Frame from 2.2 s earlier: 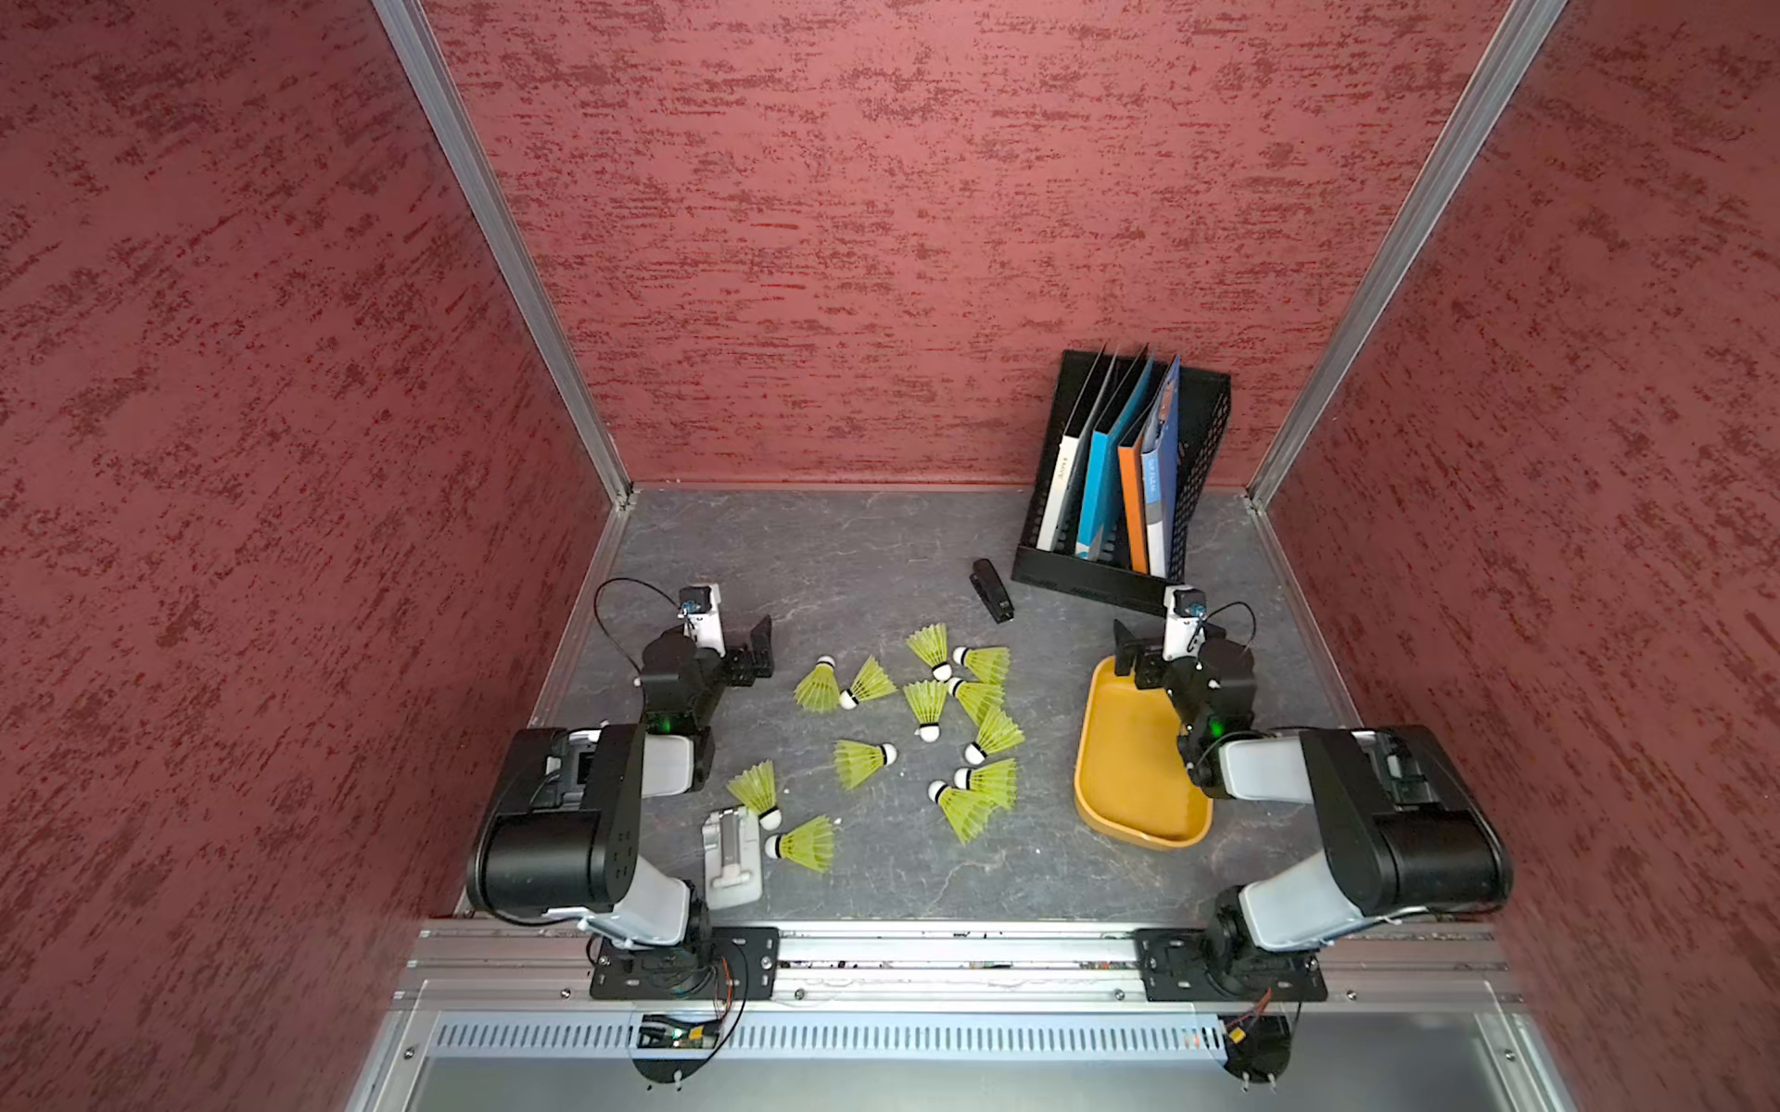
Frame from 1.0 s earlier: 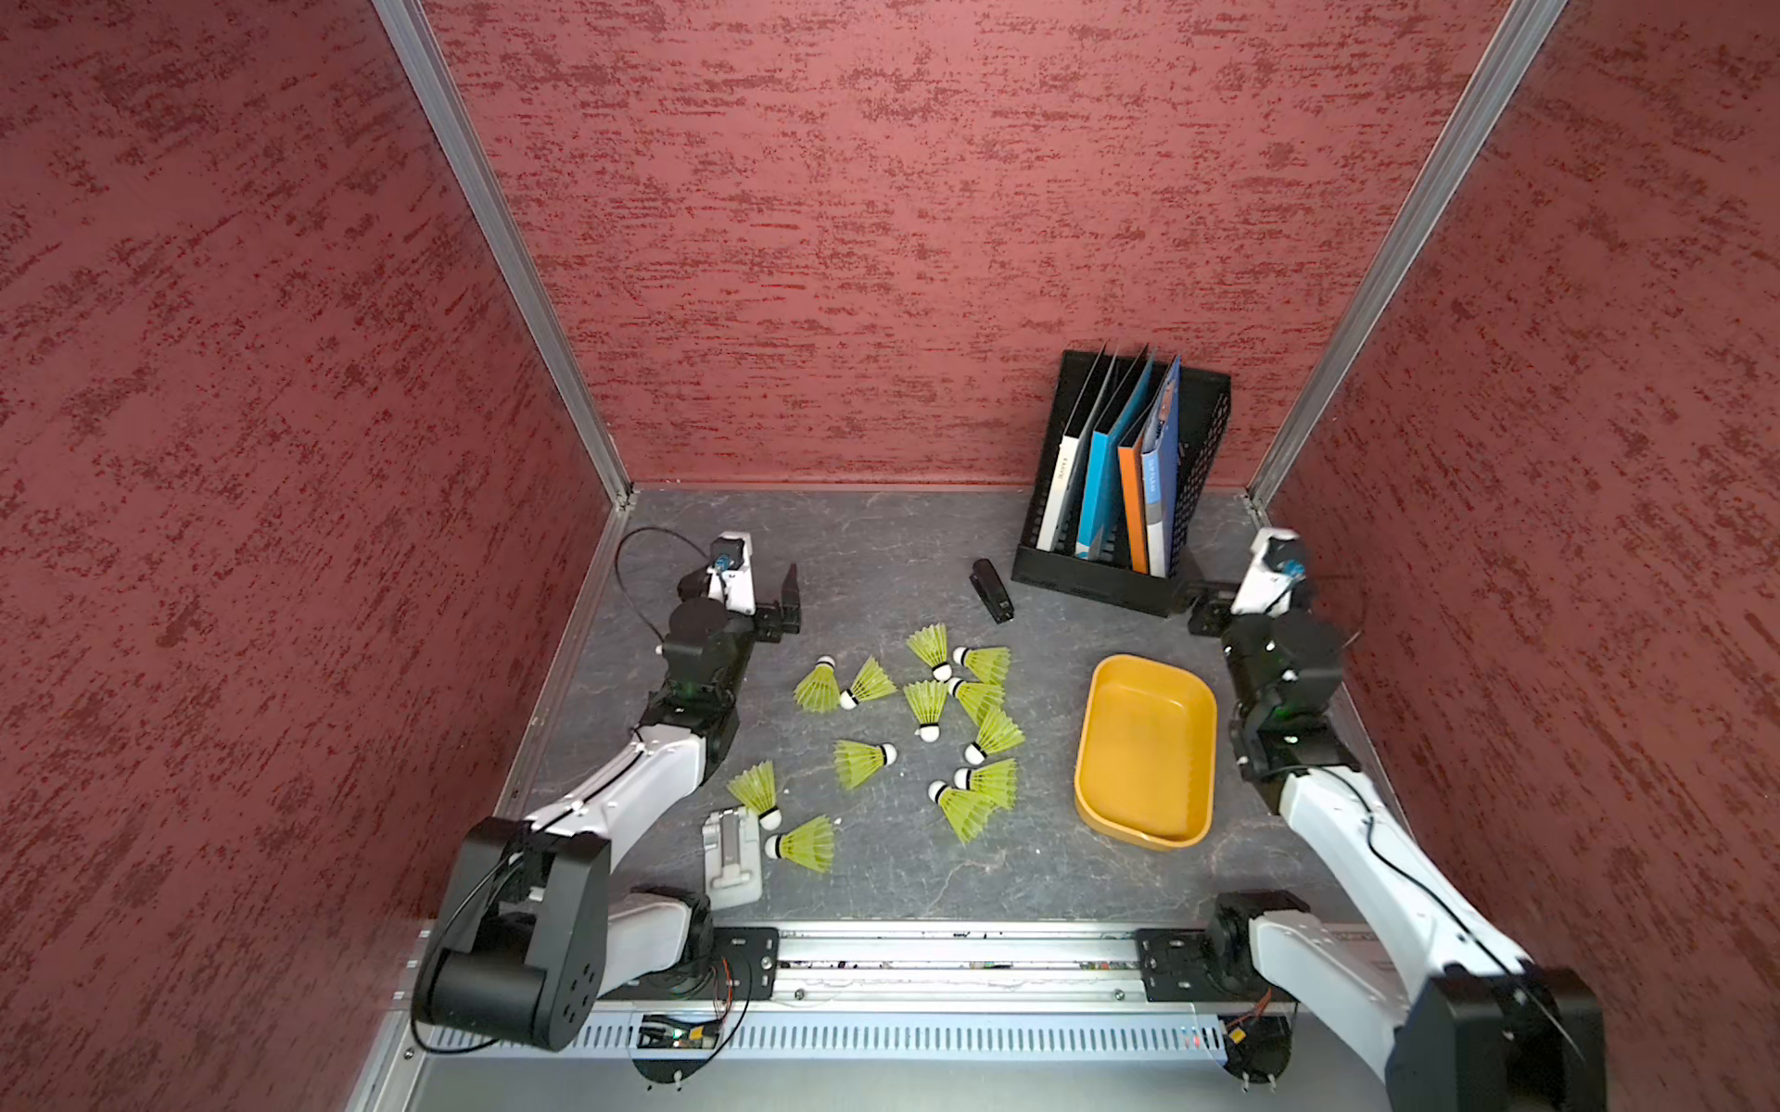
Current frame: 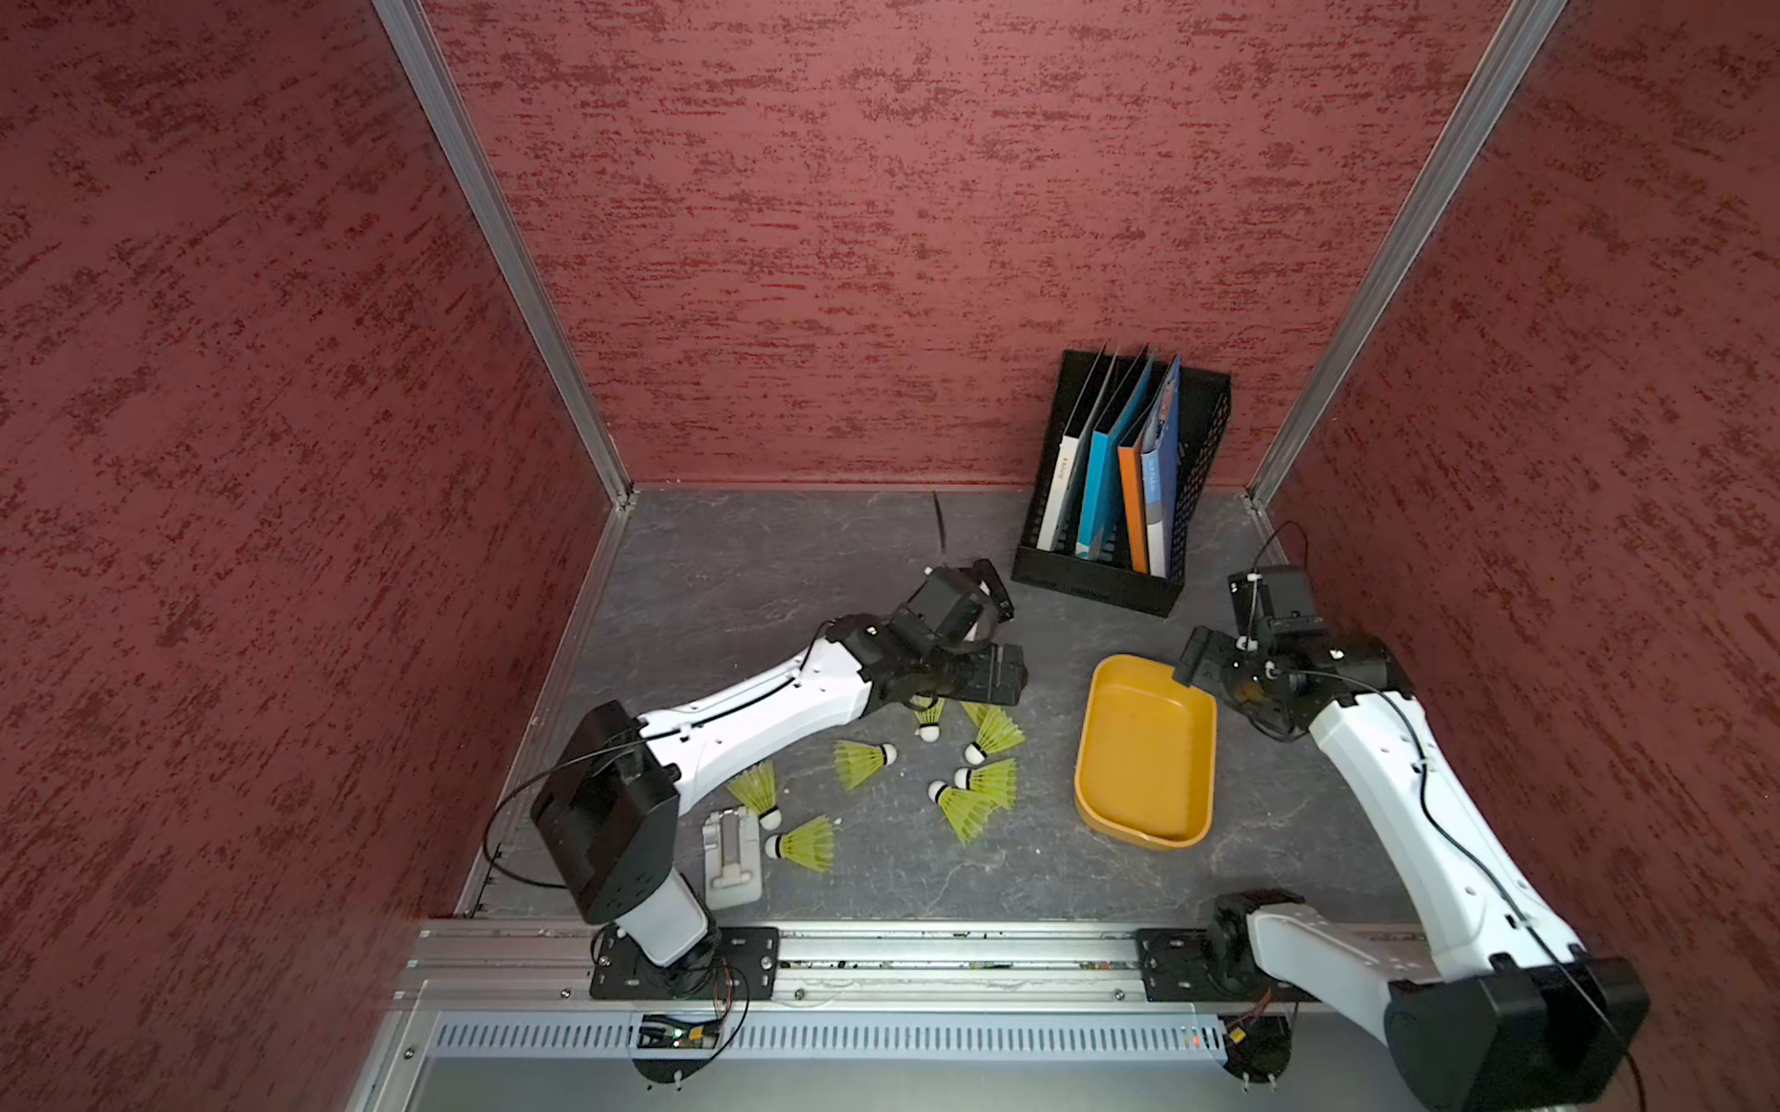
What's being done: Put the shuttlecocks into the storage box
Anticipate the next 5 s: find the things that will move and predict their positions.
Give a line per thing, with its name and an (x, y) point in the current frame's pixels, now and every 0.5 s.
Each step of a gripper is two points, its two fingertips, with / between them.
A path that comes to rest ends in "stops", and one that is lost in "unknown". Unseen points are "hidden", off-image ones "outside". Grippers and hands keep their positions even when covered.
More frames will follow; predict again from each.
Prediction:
yellow storage box: (1146, 751) (1146, 751) (1146, 751) (1146, 751) (1147, 744) (1144, 738) (1121, 726) (1103, 702) (1107, 689) (1104, 656) (1067, 603)
robot's left gripper: (957, 671)/(1024, 678) (999, 699)/(1057, 712) (992, 705)/(1049, 720) (957, 707)/(1013, 720) (943, 704)/(999, 711) (945, 703)/(999, 708) (942, 701)/(997, 704) (939, 698)/(993, 699) (867, 676)/(918, 661) (840, 664)/(891, 644) (837, 662)/(888, 641)
robot's right gripper: (1186, 665)/(1253, 698) (1166, 687)/(1225, 704) (1139, 668)/(1188, 653) (1133, 693)/(1159, 664) (1137, 665)/(1162, 637) (1141, 667)/(1165, 645) (1154, 662)/(1165, 655) (1168, 663)/(1174, 660) (1184, 650)/(1190, 647) (1189, 632)/(1195, 630) (1177, 596)/(1183, 597)

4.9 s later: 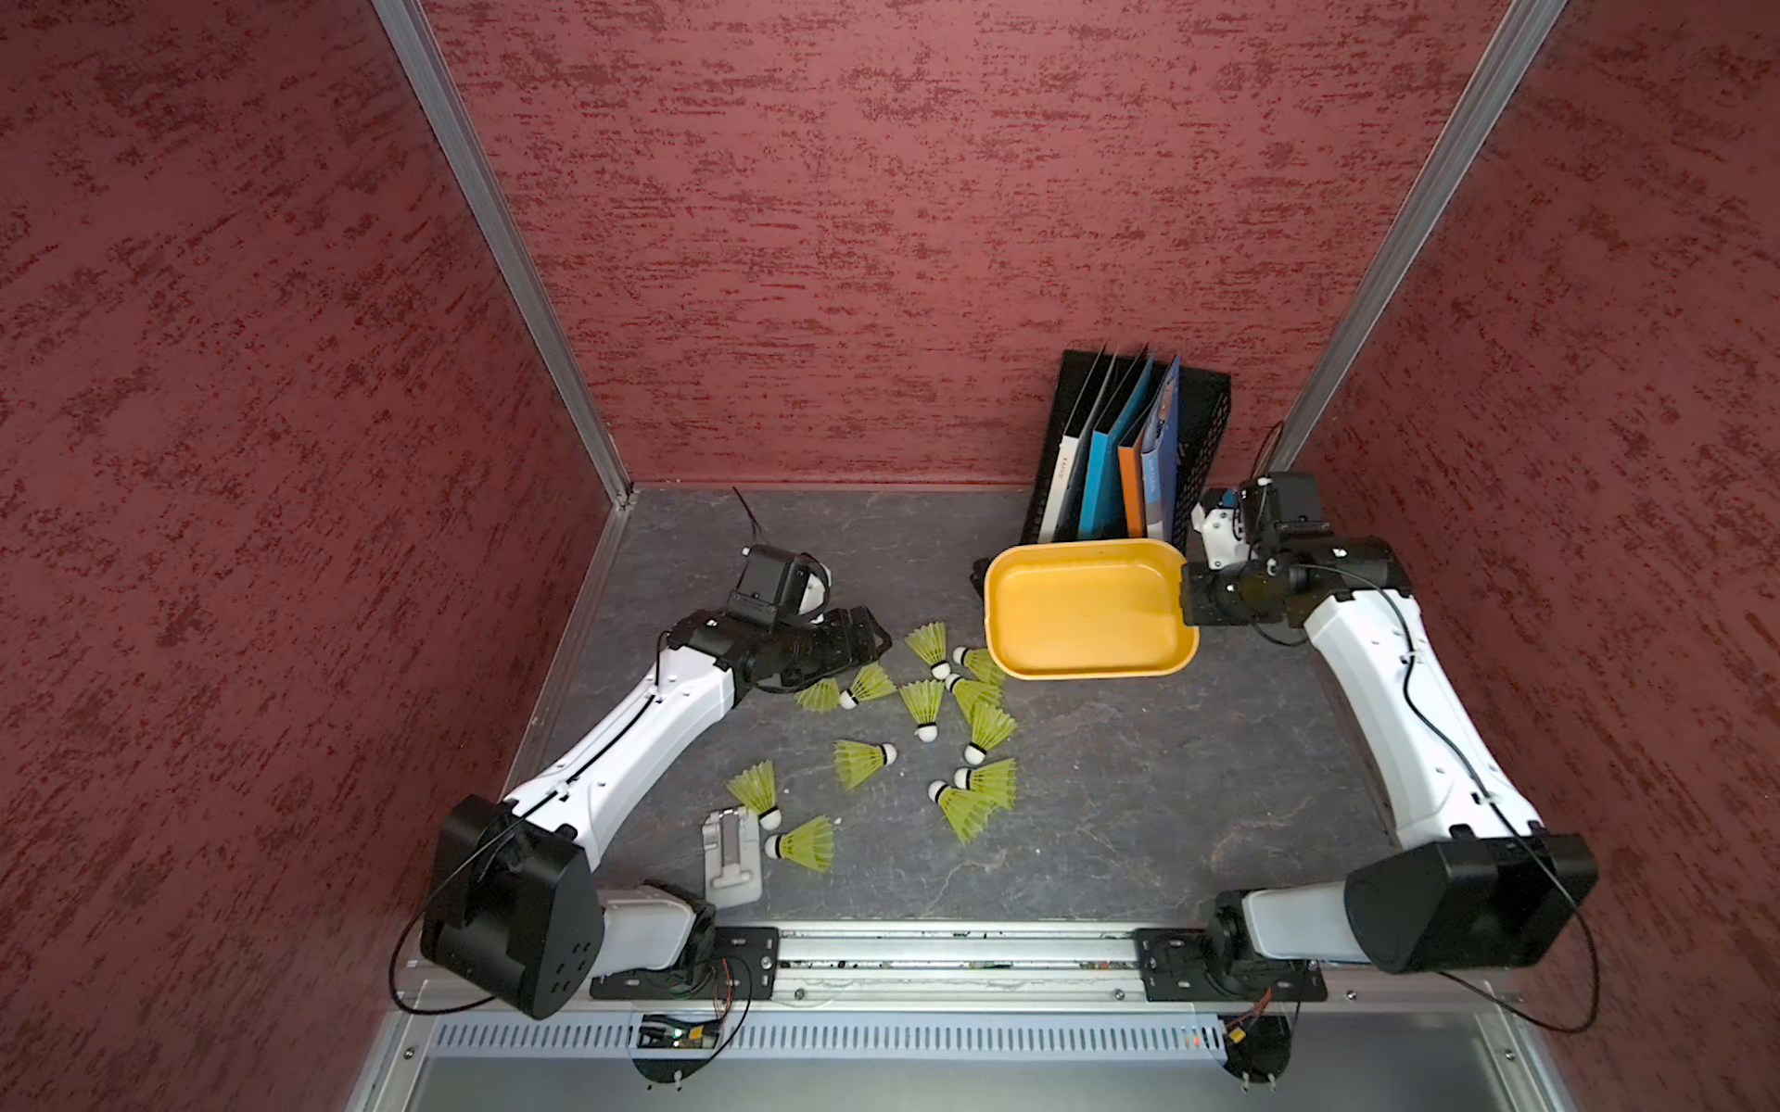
yellow storage box: (1090, 609) (976, 581) (907, 564) (870, 563) (884, 589) (899, 613) (913, 620) stops
yellow-green shuttlecock: (932, 651) (932, 651) (932, 651) (936, 656) (946, 668) (956, 683) (960, 694) (960, 695) (960, 695) (960, 695) hidden
yellow-green shuttlecock: (982, 664) (982, 664) (982, 664) (984, 665) (991, 666) (1000, 670) (1015, 677) (1018, 678) (1018, 678) hidden (1018, 678)
robot's left gripper: (839, 663)/(889, 642) (830, 633)/(878, 614) (778, 606)/(817, 583) (783, 629)/(813, 594) (791, 638)/(822, 605) (812, 647)/(845, 616) (835, 661)/(873, 636) (843, 680)/(886, 661) (846, 699)/(895, 690) (816, 746)/(866, 736) (806, 784)/(861, 769)
robot's right gripper: (1184, 601)/(1191, 601) (1071, 577)/(1077, 578) (965, 539)/(970, 539) (943, 560)/(949, 560) (953, 585)/(958, 585) (982, 602)/(987, 603) (993, 619)/(1002, 620) (994, 591)/(1018, 596) (996, 652)/(1023, 655) (925, 753)/(961, 752) (908, 756)/(941, 759)

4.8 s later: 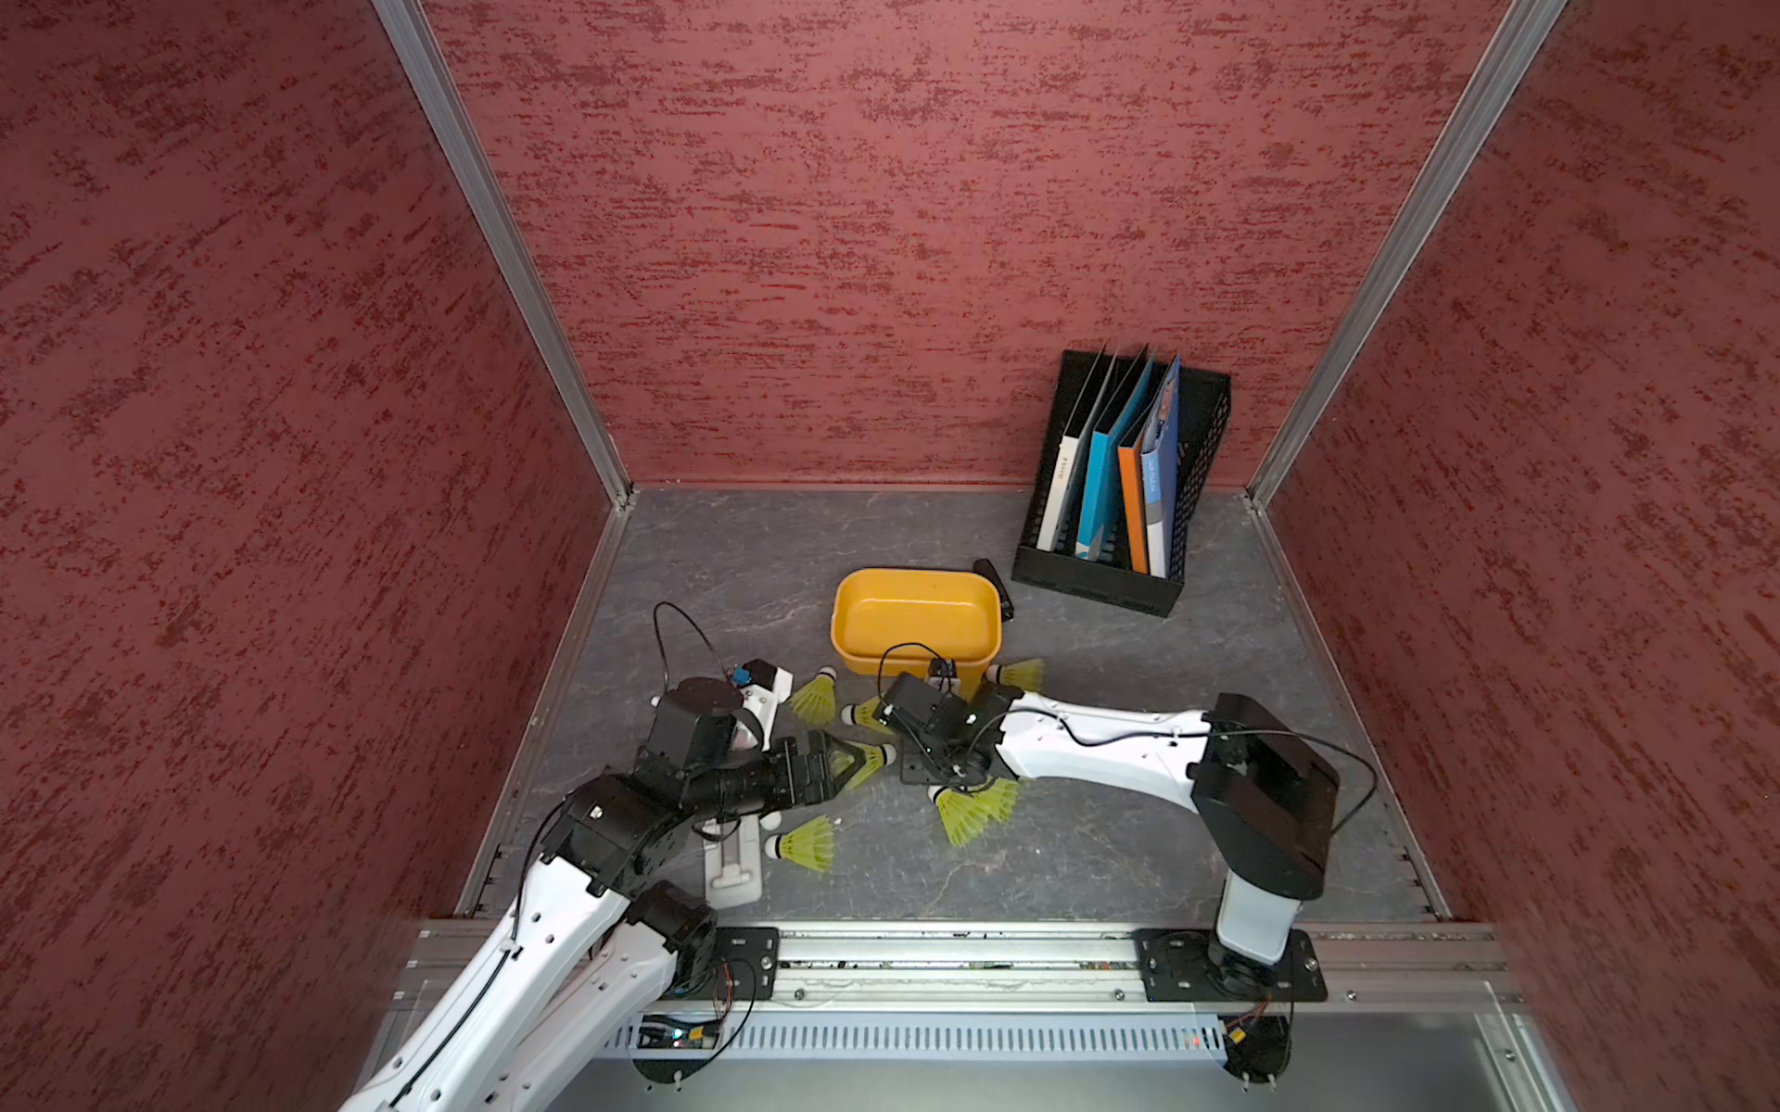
robot's left gripper: (809, 771)/(864, 759) (802, 795)/(857, 778) (800, 796)/(856, 778) (801, 795)/(857, 777) (803, 794)/(859, 776) (827, 738)/(881, 718) (844, 675)/(891, 645) (856, 648)/(903, 621) (856, 648)/(903, 621) (838, 630)/(881, 597) (851, 626)/(891, 592)
robot's right gripper: (909, 761)/(944, 763) (898, 747)/(928, 750) (900, 738)/(931, 742) (907, 733)/(927, 736) (914, 734)/(933, 737) (921, 654)/(941, 655) (953, 638)/(971, 639) (956, 636)/(974, 636) (962, 641)/(981, 640) stops

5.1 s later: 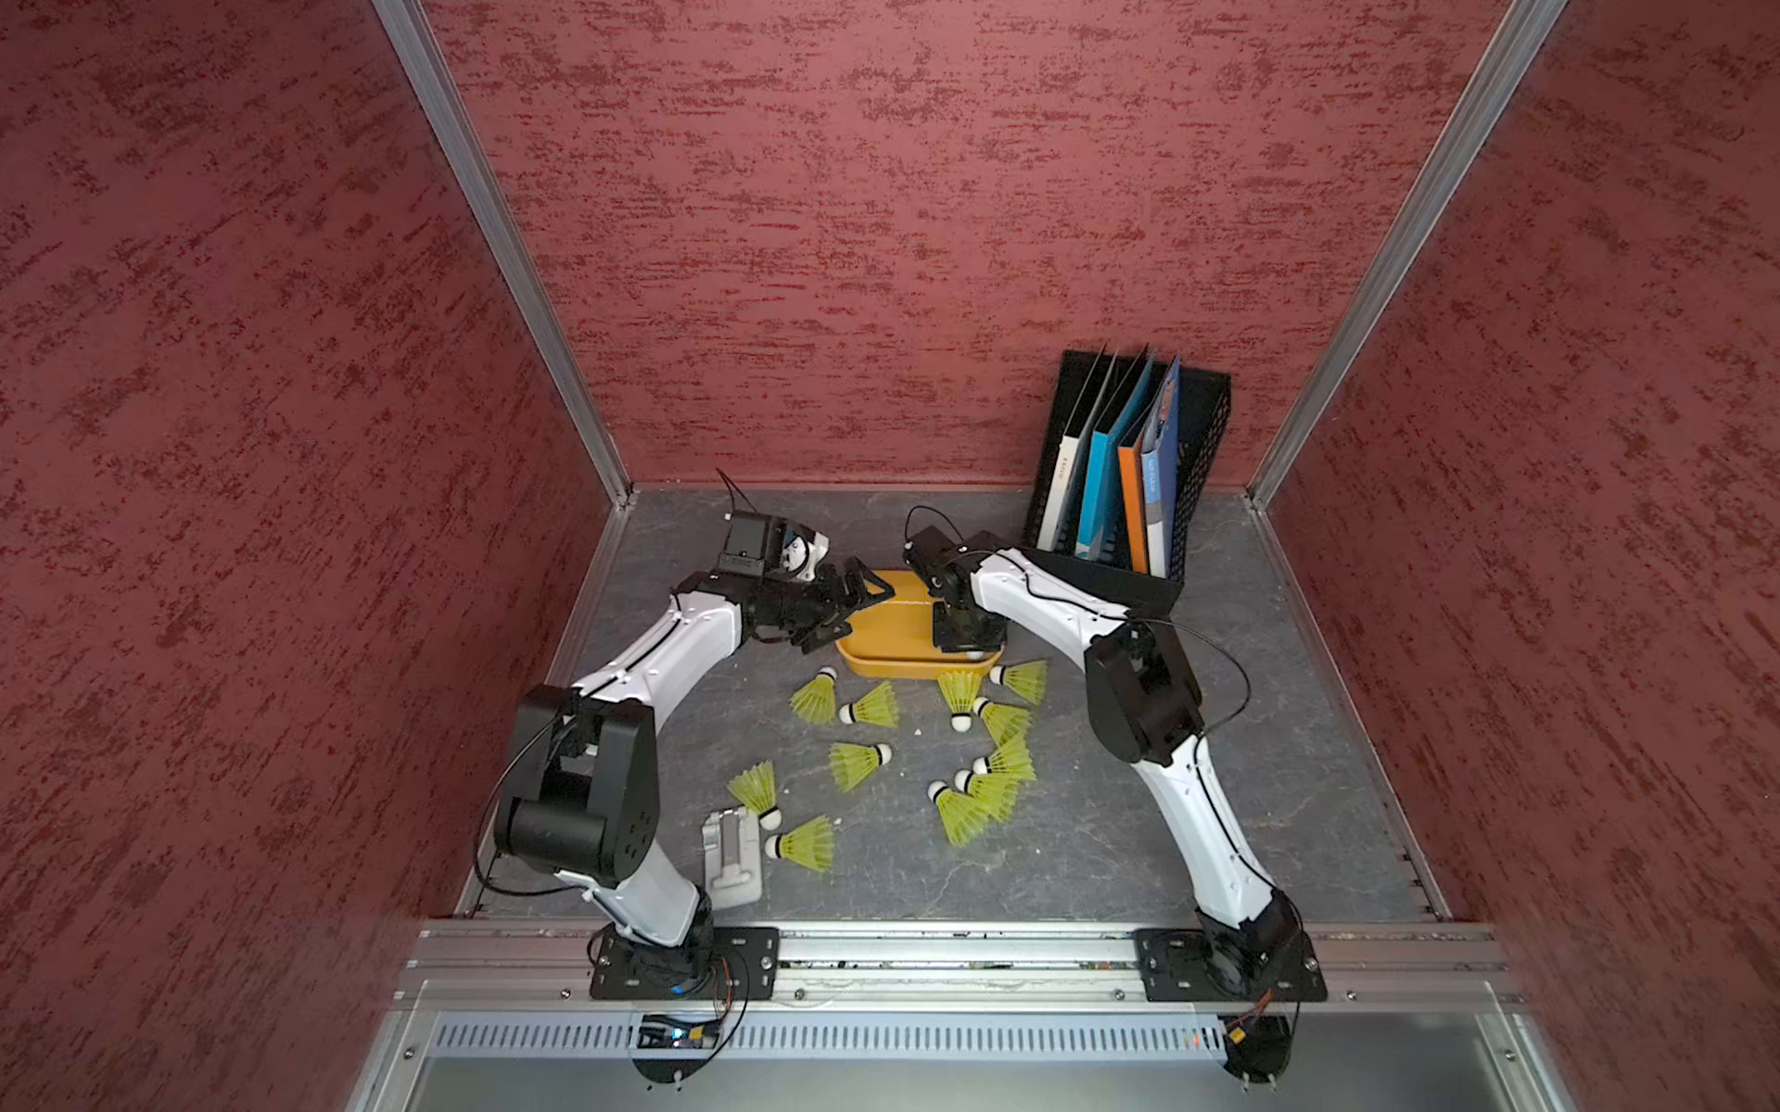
robot's left gripper: (852, 626)/(892, 592) (855, 628)/(896, 595) (877, 647)/(924, 621) (919, 704)/(975, 693) (935, 744)/(992, 740) (950, 728)/(987, 724) (955, 722)/(982, 720) (957, 721)/(976, 720) (959, 731)/(978, 732) (918, 685)/(937, 683) (883, 619)/(901, 616)
robot's right gripper: (964, 644)/(989, 644) (960, 638)/(990, 639) (962, 606)/(994, 610) (1001, 649)/(1041, 656) (1037, 699)/(1093, 725) (1042, 701)/(1097, 728) (1043, 703)/(1099, 730) (1043, 701)/(1098, 729) (1042, 694)/(1097, 720) (1021, 662)/(1072, 681) (977, 604)/(1026, 626)

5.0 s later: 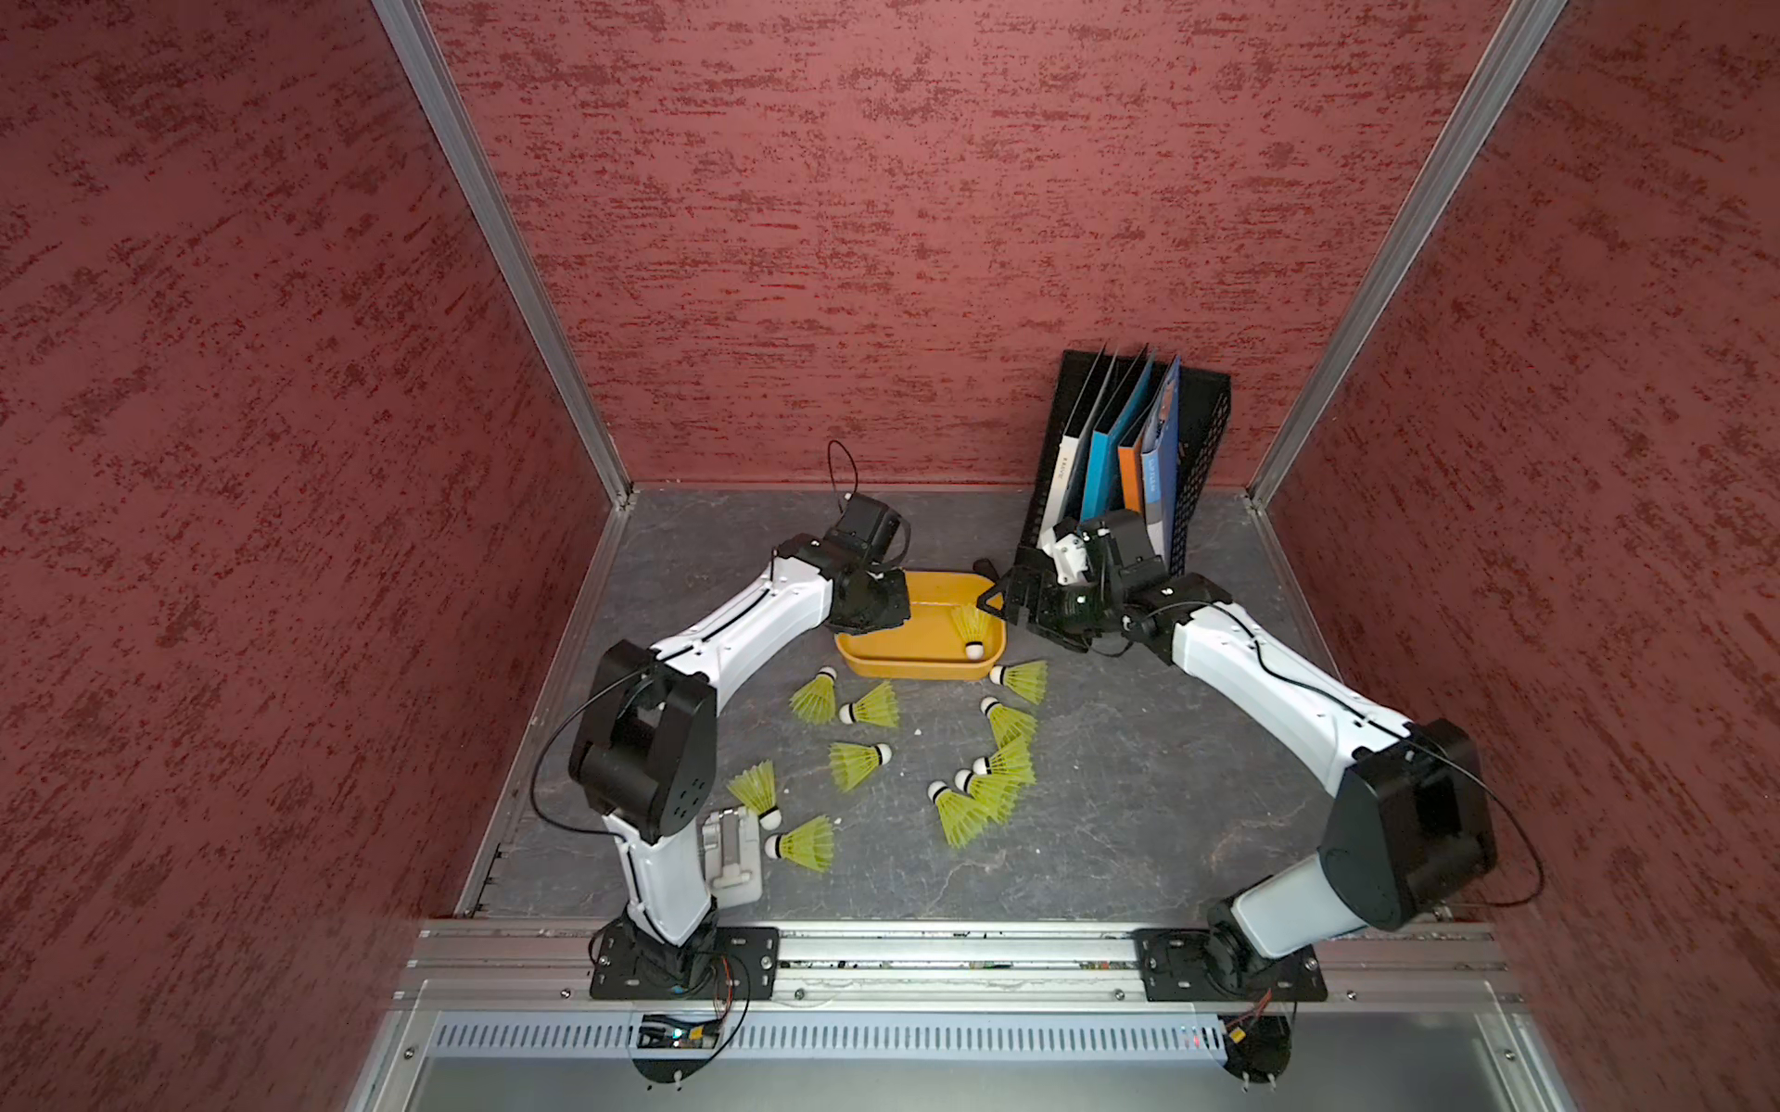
robot's left gripper: (882, 618)/(900, 615) (874, 640)/(891, 639) (866, 636)/(883, 636) (862, 632)/(881, 632) (856, 642)/(879, 644) (849, 640)/(883, 644) (853, 632)/(899, 637) (849, 627)/(902, 630) (823, 654)/(894, 644) (812, 753)/(878, 731) (792, 789)/(850, 756)
robot's right gripper: (978, 604)/(1026, 626) (977, 610)/(1027, 634) (977, 609)/(1028, 633) (973, 606)/(1024, 629) (974, 606)/(1024, 629) (974, 606)/(1024, 629) (975, 607)/(1026, 630) (979, 607)/(1031, 628) (968, 626)/(1024, 618) (935, 721)/(964, 669) (912, 782)/(916, 729)

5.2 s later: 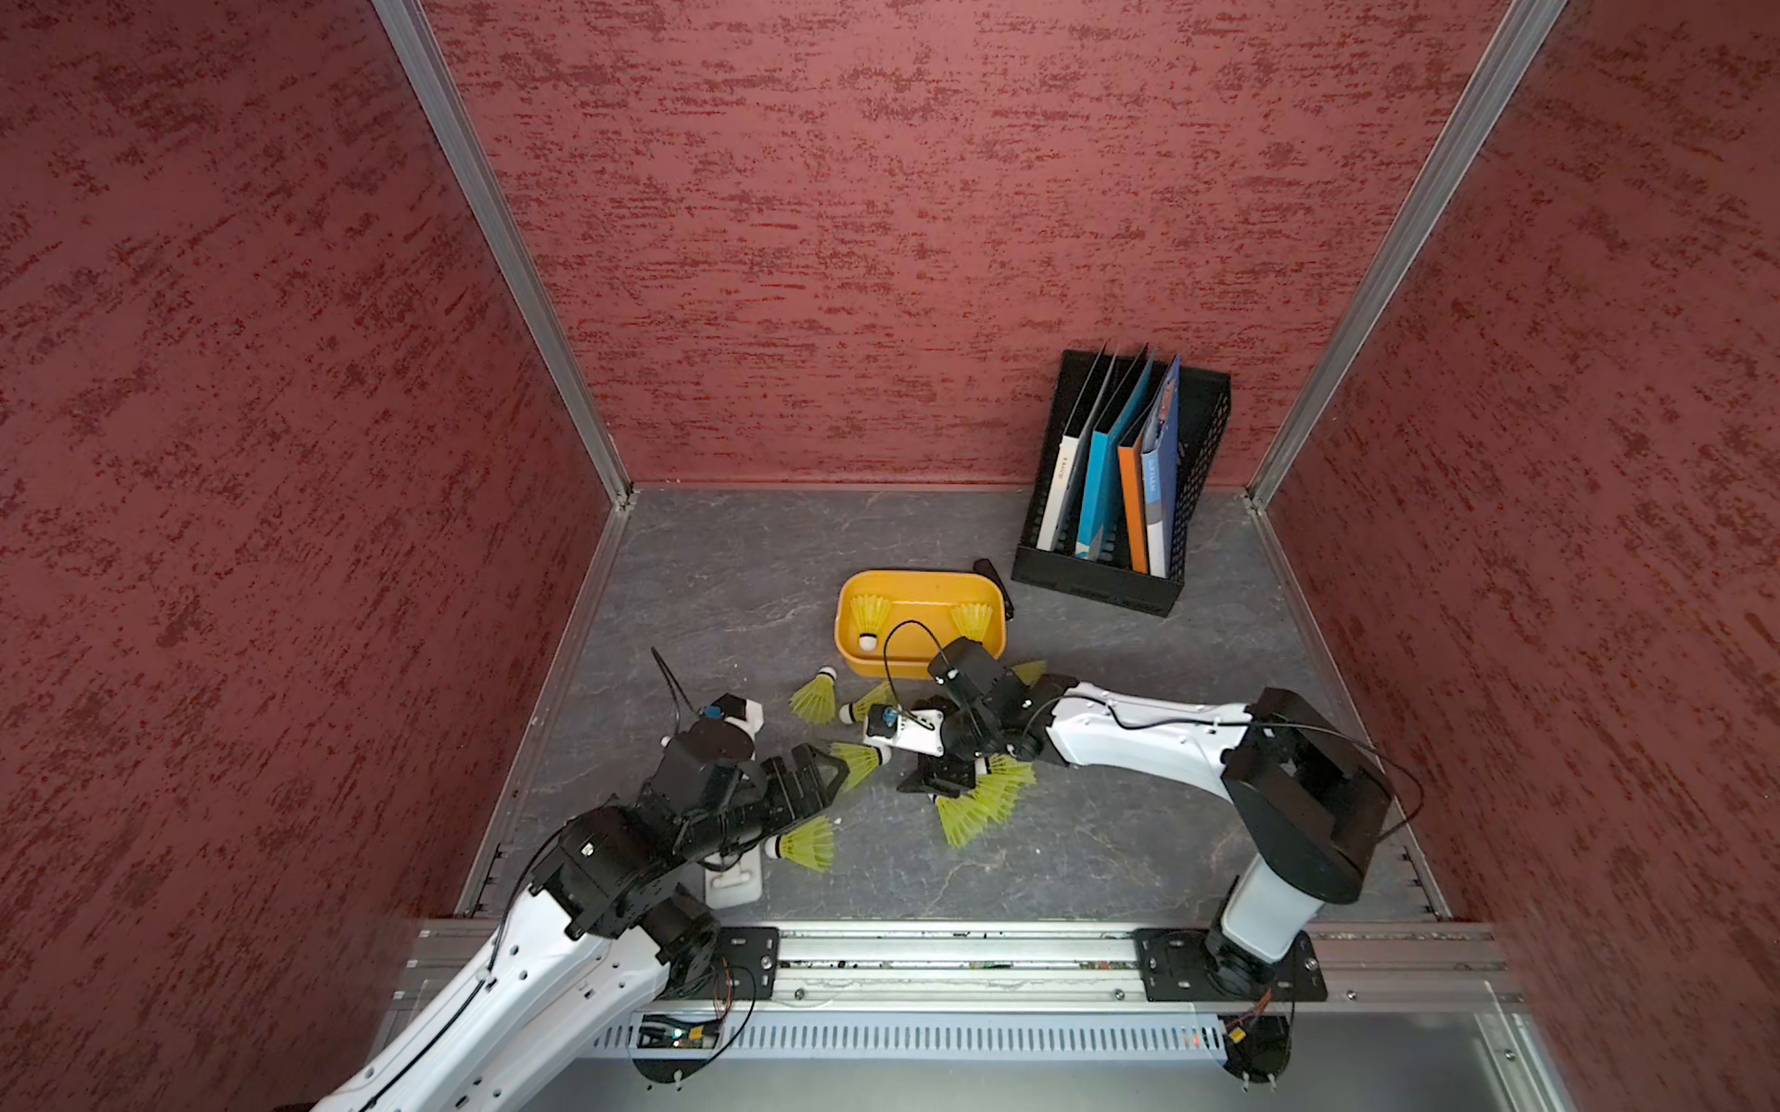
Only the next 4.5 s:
yellow-green shuttlecock: (857, 762) (857, 762) (857, 764) (857, 762) (857, 758) (857, 755) (861, 747) (877, 699) (894, 644) (909, 623)
robot's left gripper: (790, 802)/(847, 771) (776, 826)/(827, 792) (767, 825)/(820, 791) (763, 825)/(816, 791) (763, 825)/(816, 791) (763, 825)/(816, 791) (762, 825)/(816, 790) (805, 773)/(863, 743) (824, 662)/(865, 622) (841, 628)/(885, 600)
robot's right gripper: (900, 790)/(901, 742) (885, 781)/(886, 741) (886, 777)/(885, 735) (881, 771)/(879, 736) (880, 773)/(879, 743) (875, 766)/(876, 746) (878, 773)/(880, 753) (893, 730)/(902, 713) (897, 656)/(912, 649) (910, 648)/(927, 648)

